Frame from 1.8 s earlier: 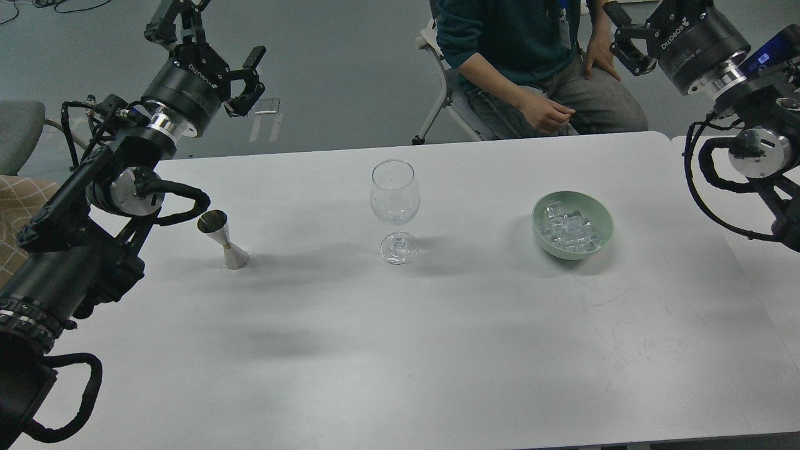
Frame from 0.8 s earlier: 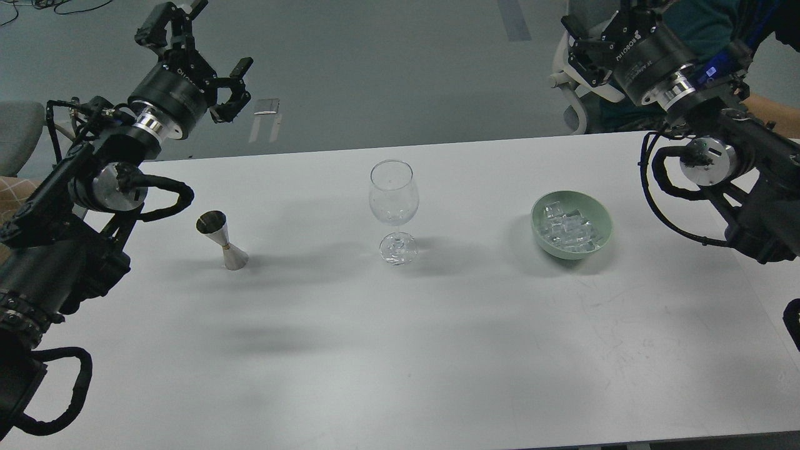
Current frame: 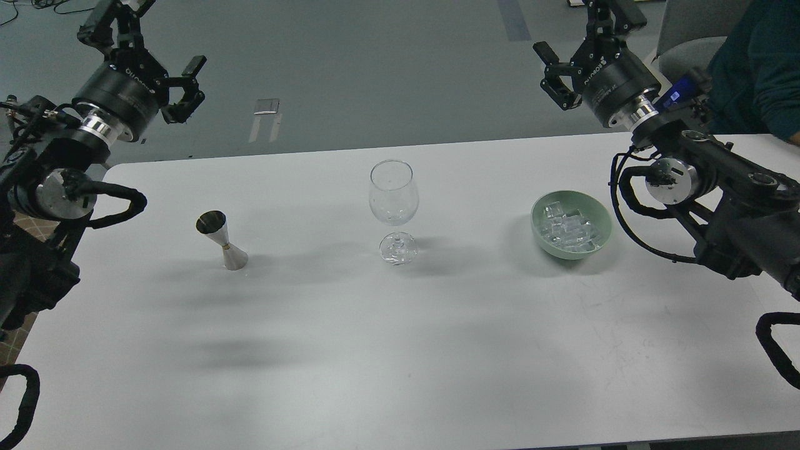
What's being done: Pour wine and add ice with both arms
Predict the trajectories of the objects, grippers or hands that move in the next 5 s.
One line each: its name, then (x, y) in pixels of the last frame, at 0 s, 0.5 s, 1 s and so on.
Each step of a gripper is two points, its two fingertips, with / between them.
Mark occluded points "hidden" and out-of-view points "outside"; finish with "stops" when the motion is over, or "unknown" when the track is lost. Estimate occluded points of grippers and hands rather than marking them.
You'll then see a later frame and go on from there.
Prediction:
robot's left gripper: outside/(198, 54) outside/(190, 46) outside/(116, 43) outside/(68, 152) (92, 228)/(153, 260) (162, 268)/(216, 288) (180, 250)/(230, 265) (186, 237)/(234, 249) (190, 231)/(237, 242) (206, 224)/(235, 232) (222, 225)/(235, 229)
robot's right gripper: outside/(539, 46) outside/(538, 49) outside/(541, 46) outside/(534, 49) (561, 4)/(536, 59) (566, 6)/(542, 60) (571, 5)/(546, 59) (565, 10)/(543, 63) stops

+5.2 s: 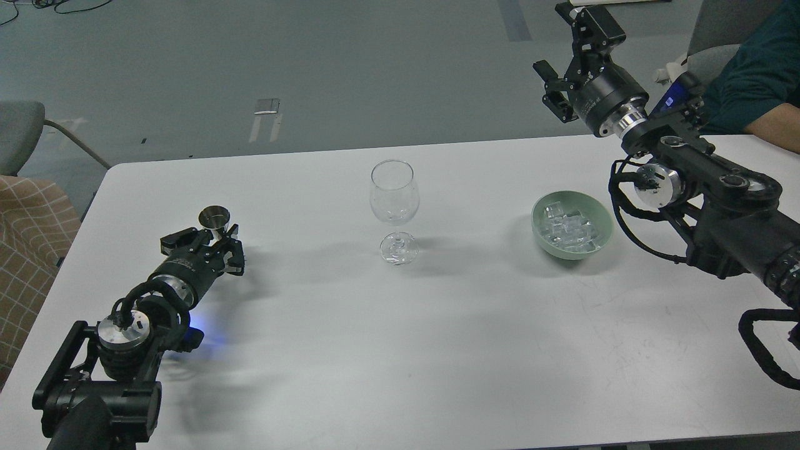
steel jigger: (222, 236) (248, 207) (283, 175) (330, 146) (342, 141) (347, 146) (348, 149) (343, 149) stops
robot's left gripper: (226, 225)/(229, 226) (225, 210)/(225, 210) (263, 165)/(263, 165) (338, 146)/(338, 146) (351, 141)/(351, 141) (356, 146)/(356, 146) (354, 145)/(354, 145) (347, 145)/(347, 145) stops

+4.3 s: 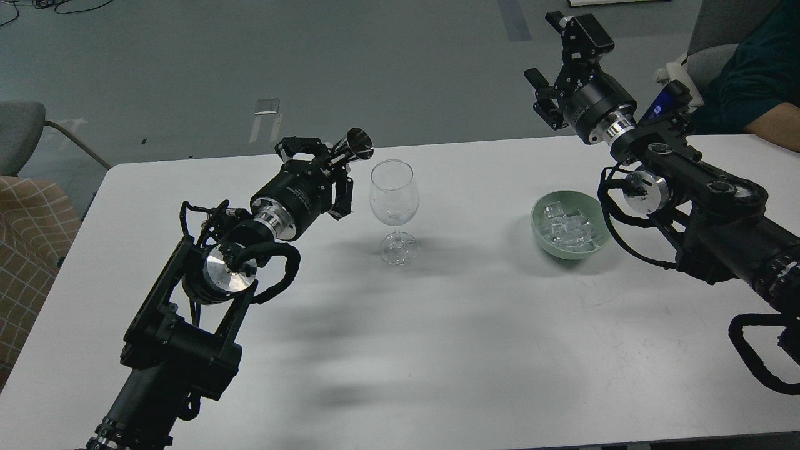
steel jigger: (341, 153) (344, 155) (343, 155) (343, 155) (340, 155) (341, 153) (343, 150) (345, 147) (344, 146) (282, 124) (227, 153)
robot's left gripper: (346, 147)/(346, 147) (347, 149)/(347, 149) (341, 147)/(341, 147) (345, 146)/(345, 146) (336, 145)/(336, 145) (338, 138)/(338, 138) (339, 136)/(339, 136) (339, 129)/(339, 129) (341, 124)/(341, 124) (284, 107)/(284, 107) (225, 159)/(225, 159)

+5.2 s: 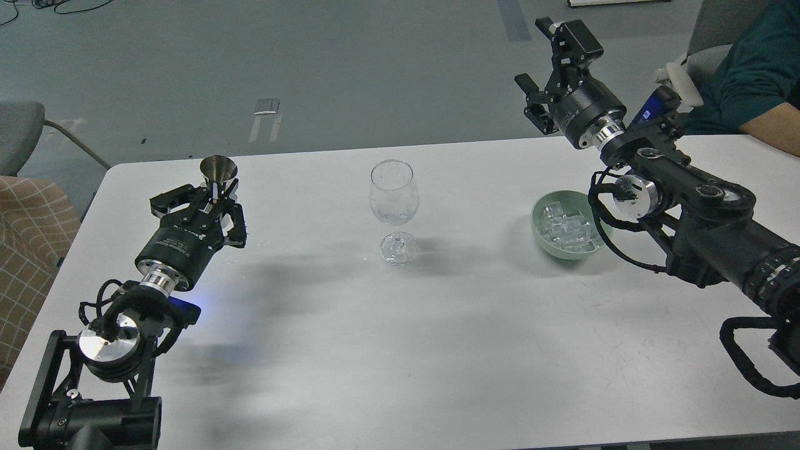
steel jigger: (219, 186) (224, 211) (224, 211) (225, 217) (224, 221) (225, 226) (225, 230) (224, 235) stops
robot's left gripper: (225, 180)/(228, 181) (226, 201)/(236, 205) (224, 198)/(240, 204) (224, 196)/(243, 204) (219, 195)/(241, 204) (216, 196)/(242, 207) (212, 197)/(240, 208) (212, 203)/(241, 214) (197, 200)/(246, 220) (183, 205)/(233, 225) (159, 233)/(211, 258)

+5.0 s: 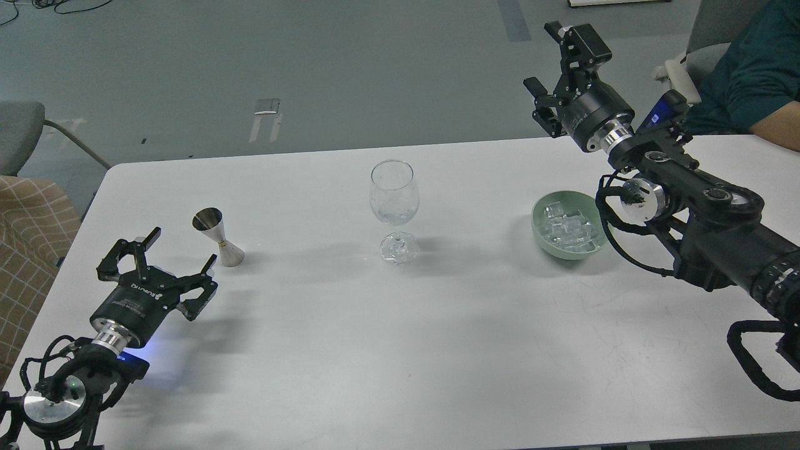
clear ice cube: (571, 225) (571, 225) (571, 225) (571, 225) (571, 225) (571, 225) (570, 225) (568, 224) (568, 223) (565, 126) (424, 123)
robot's left gripper: (159, 232)/(211, 257) (99, 221)/(158, 245) (47, 76)/(118, 115) outside/(105, 41) outside/(97, 29) outside/(98, 31) outside/(98, 31) outside/(98, 32) outside/(98, 32) outside/(97, 25) outside/(97, 24)
robot's right gripper: (550, 30)/(529, 81) (595, 38)/(588, 87) (615, 158)/(647, 157) (593, 218)/(629, 202) (559, 226)/(579, 217) (561, 231)/(582, 220) (559, 231)/(581, 220) (559, 230)/(569, 224) (563, 218)/(568, 215) (551, 122)/(555, 118) (417, 126)/(420, 122)

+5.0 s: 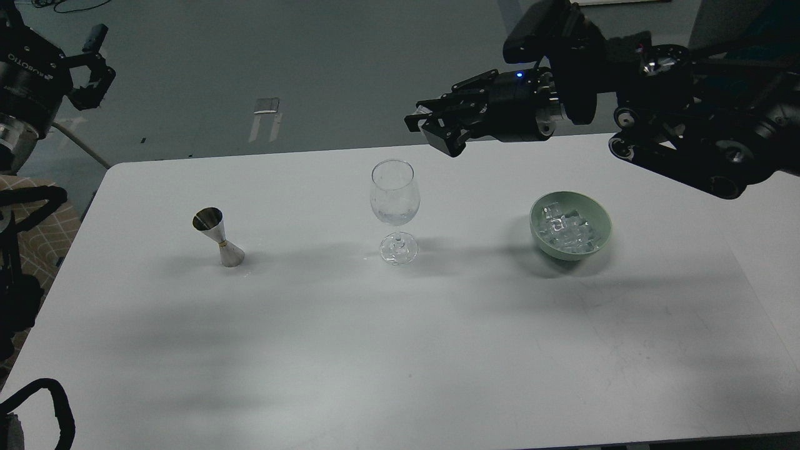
clear ice cube: (421, 122) (388, 145) (384, 180) (395, 180) (397, 186) (395, 208) stops
robot's left gripper: outside/(97, 24) outside/(96, 22) outside/(98, 25) outside/(96, 21) outside/(96, 21) outside/(95, 20) outside/(89, 18) outside/(77, 17) outside/(98, 7) outside/(148, 17) (182, 37)/(217, 90)
robot's right gripper: (415, 126)/(418, 122) (378, 145)/(381, 140) (377, 174)/(380, 169) (393, 171)/(397, 165) (399, 176)/(404, 170) (397, 175)/(411, 156) (383, 172)/(413, 134) outside outside outside outside

